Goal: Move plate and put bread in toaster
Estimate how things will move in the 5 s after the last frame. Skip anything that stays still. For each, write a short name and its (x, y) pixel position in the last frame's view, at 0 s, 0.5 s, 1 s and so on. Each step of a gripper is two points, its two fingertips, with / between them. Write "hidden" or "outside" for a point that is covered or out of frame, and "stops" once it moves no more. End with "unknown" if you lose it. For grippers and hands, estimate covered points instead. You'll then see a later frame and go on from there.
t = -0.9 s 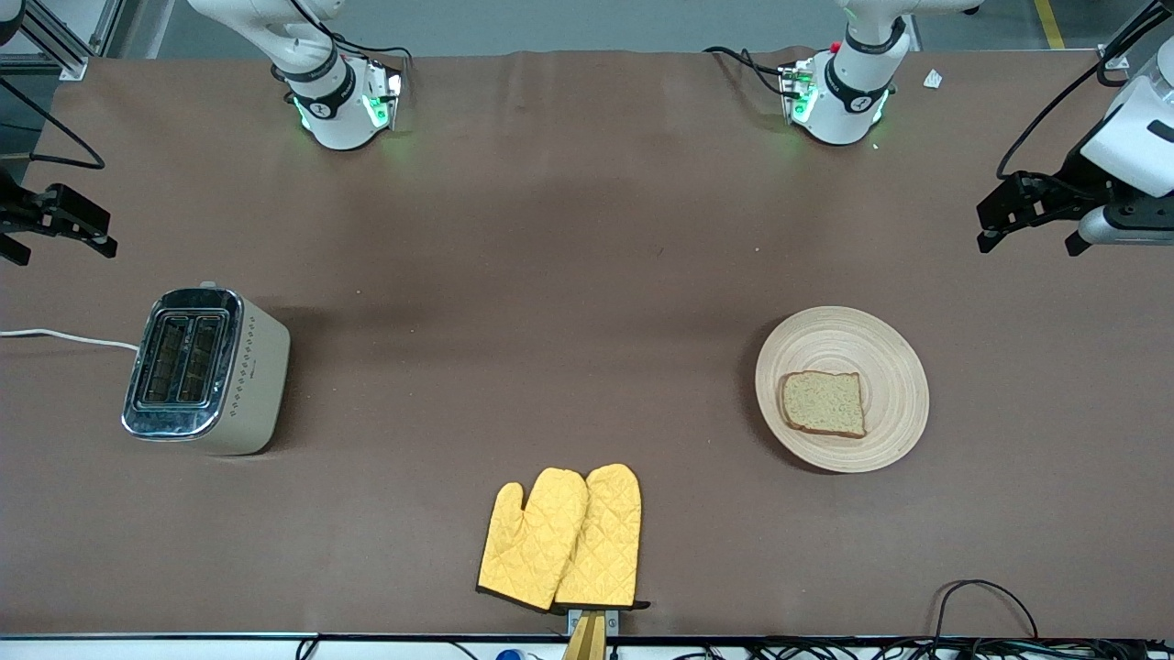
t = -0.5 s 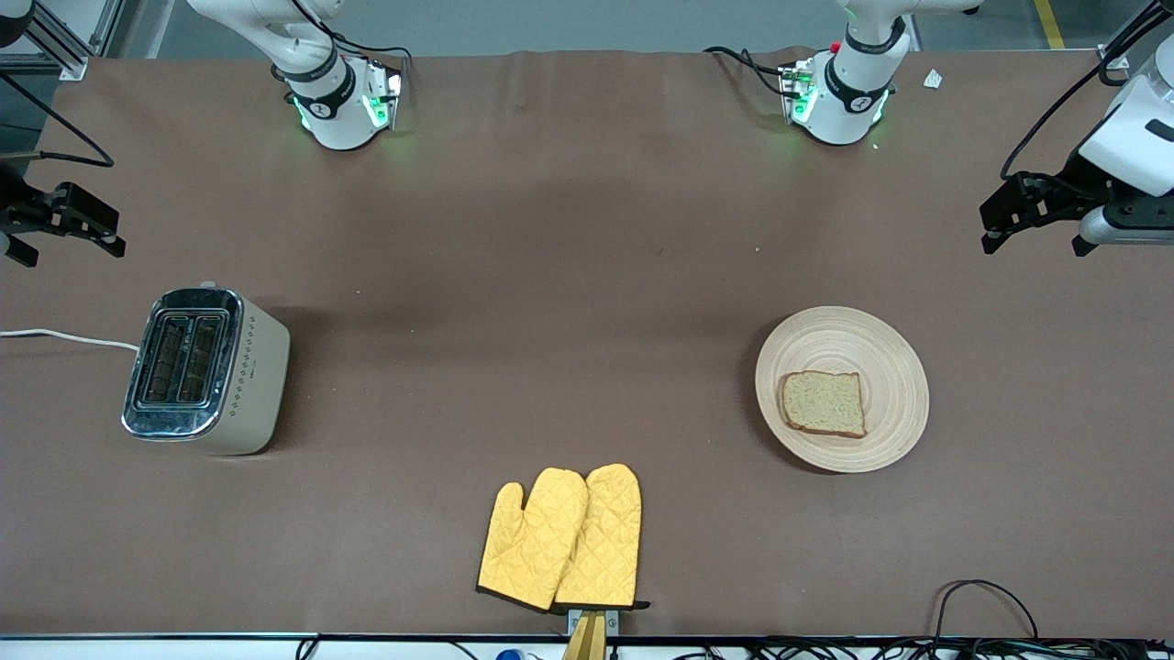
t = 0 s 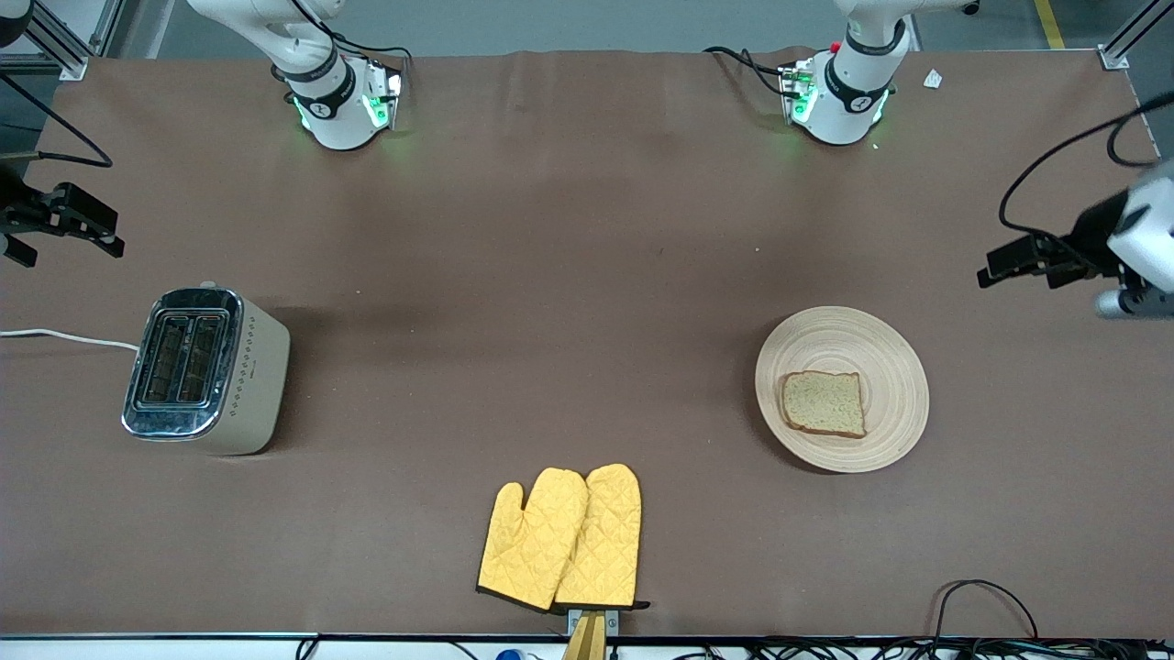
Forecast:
round wooden plate: (842, 389) (842, 389) (842, 389) (842, 389) (832, 389) (690, 389) (602, 379) (518, 368) (464, 361) stops
slice of bread: (822, 403) (822, 403) (822, 403) (822, 403) (811, 403) (668, 402) (581, 391) (499, 381) (446, 374) stops
robot's left gripper: (982, 279)/(1046, 280) (968, 348)/(994, 354) (918, 379)/(934, 387) (904, 385)/(911, 391) (903, 391)/(904, 392) (765, 396)/(766, 397) (573, 373)/(576, 374) (523, 356)/(528, 358) (534, 368)/(559, 372) (683, 398)/(709, 406) (821, 387)/(863, 406)
robot's right gripper: (38, 260)/(119, 251) (38, 262)/(119, 253) (38, 263)/(119, 254) (39, 263)/(119, 254) (39, 263)/(119, 254) (84, 297)/(155, 287) (193, 358)/(253, 357) (317, 385)/(369, 386) (361, 362)/(408, 365) (384, 359)/(417, 362) (392, 361)/(415, 364)

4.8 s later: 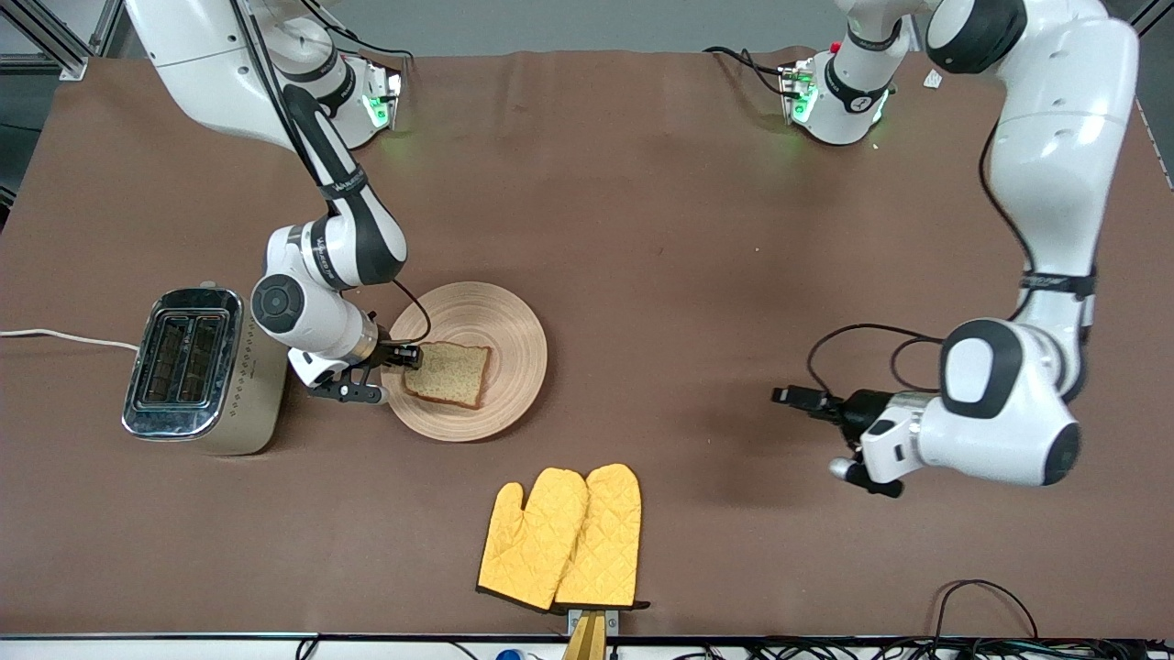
slice of bread: (446, 374) (446, 374) (446, 374) (382, 369) (316, 364) (249, 360) (200, 346) (185, 352) hidden hidden hidden
robot's left gripper: (775, 394)/(810, 409) (944, 368)/(1011, 389) (1009, 278)/(1094, 292) (1021, 283)/(1103, 292) (973, 241)/(1055, 246) (982, 242)/(1062, 245) (979, 242)/(1060, 246) (994, 243)/(1077, 246) stops
robot's right gripper: (390, 361)/(415, 364) (396, 363)/(416, 365) (409, 365)/(414, 366) (398, 366)/(400, 366) (286, 371)/(289, 371) (196, 350)/(199, 350) (131, 333)/(134, 333) (109, 333)/(112, 333) (111, 341)/(114, 341) (124, 356)/(126, 356) (133, 371)/(163, 372)

